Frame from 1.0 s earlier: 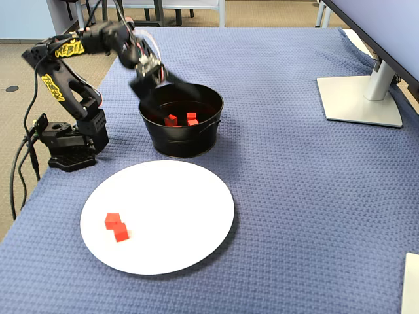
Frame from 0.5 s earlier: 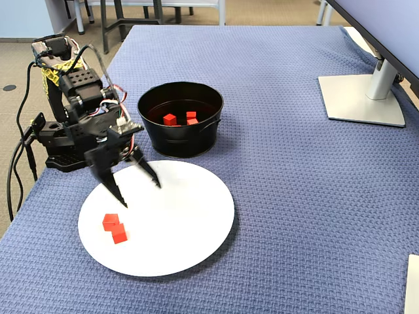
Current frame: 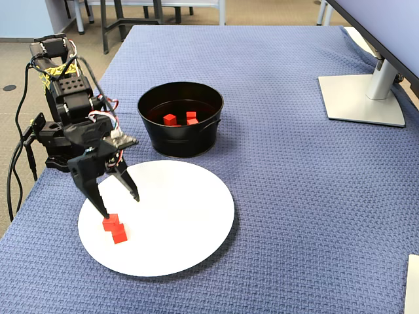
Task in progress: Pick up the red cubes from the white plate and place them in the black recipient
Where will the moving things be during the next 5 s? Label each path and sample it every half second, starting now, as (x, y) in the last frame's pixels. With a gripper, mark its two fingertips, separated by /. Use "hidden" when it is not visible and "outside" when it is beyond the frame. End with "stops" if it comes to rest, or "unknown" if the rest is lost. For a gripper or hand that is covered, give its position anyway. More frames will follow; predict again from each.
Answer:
red cube: (119, 234) (119, 234) (119, 234) (119, 234) (119, 234) (123, 232) (134, 208) (151, 156) (168, 103) (184, 114) (188, 111)
gripper: (111, 220)/(132, 210) (114, 230)/(133, 220) (111, 234)/(130, 226) (101, 238)/(120, 231) (104, 246)/(123, 239) (116, 243)/(133, 236) (123, 236)/(126, 235) (135, 190)/(138, 188) (169, 96)/(171, 94) (169, 114)/(194, 92) (163, 137)/(186, 119)

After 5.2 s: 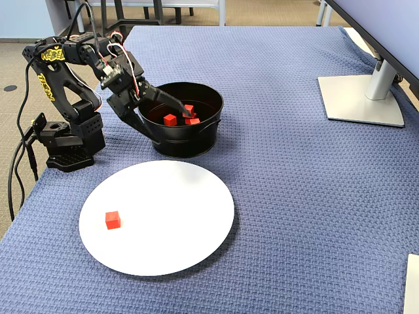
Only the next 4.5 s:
red cube: (113, 220) (113, 220) (113, 220) (113, 220) (113, 220) (113, 220) (114, 215) (114, 190) (146, 130) hidden
gripper: (162, 143)/(185, 126) (127, 181)/(148, 172) (91, 223)/(114, 216) (92, 230)/(113, 225) (110, 222)/(123, 218) (108, 223)/(123, 218) (105, 232)/(121, 227) (105, 223)/(108, 222) (143, 132)/(145, 131) (174, 98)/(182, 92)

